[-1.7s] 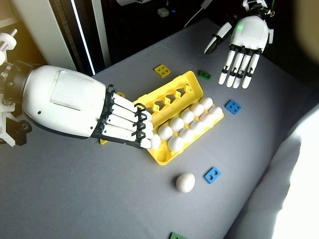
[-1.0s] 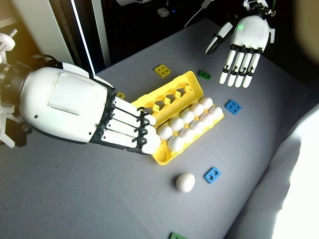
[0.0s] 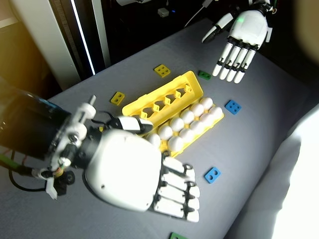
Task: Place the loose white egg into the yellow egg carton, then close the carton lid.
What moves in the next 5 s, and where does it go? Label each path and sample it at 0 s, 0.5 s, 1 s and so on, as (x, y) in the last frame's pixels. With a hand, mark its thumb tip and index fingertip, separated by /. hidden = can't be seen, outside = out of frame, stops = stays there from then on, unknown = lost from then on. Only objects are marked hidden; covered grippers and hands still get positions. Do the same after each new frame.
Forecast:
left robot hand: (152, 127)/(192, 175) (165, 143)/(202, 183) (178, 159)/(212, 191) (183, 167)/(213, 193) (184, 169)/(211, 192) (184, 170)/(210, 190) (184, 172)/(206, 189) (184, 173)/(202, 190) (184, 172)/(199, 189) (183, 173)/(197, 189) (182, 173)/(195, 190)
right robot hand: (203, 42)/(214, 75) (201, 41)/(210, 74) (200, 40)/(205, 72) (200, 40)/(205, 72) (201, 40)/(205, 73) (200, 40)/(203, 73) stops

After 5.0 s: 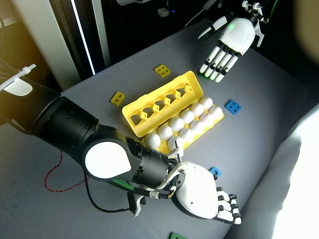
left robot hand: (182, 173)/(195, 190) (183, 173)/(194, 189) (183, 173)/(193, 188) (182, 172)/(192, 188) (180, 170)/(191, 187) (176, 149)/(194, 167) (169, 135)/(189, 153) (160, 135)/(178, 152) (159, 134)/(175, 152) stops

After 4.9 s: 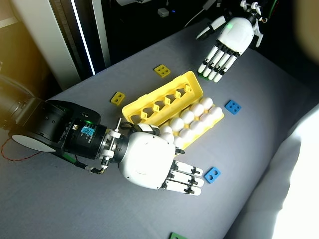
white egg: (166, 141) hidden hidden (163, 154) (163, 154) (163, 154) (163, 154) (163, 154) (163, 154) hidden hidden
yellow egg carton: (173, 118) (173, 118) (173, 118) (173, 118) (173, 118) (173, 118) (176, 120) (180, 124) (183, 127) stops
left robot hand: (159, 133)/(175, 150) (161, 130)/(182, 153) (153, 127)/(182, 152) (131, 124)/(171, 146) (91, 82)/(147, 105) (82, 85)/(138, 115) (81, 85)/(138, 115) (83, 84)/(140, 113) (85, 83)/(141, 111) (86, 81)/(141, 111) (86, 79)/(141, 111)
right robot hand: (197, 39)/(200, 72) (197, 39)/(199, 72) (196, 39)/(198, 72) (194, 38)/(196, 71) (188, 38)/(189, 70) (184, 42)/(184, 74) (184, 43)/(185, 75) (185, 44)/(188, 77) (187, 42)/(191, 75) (193, 30)/(198, 62) (199, 18)/(205, 49)

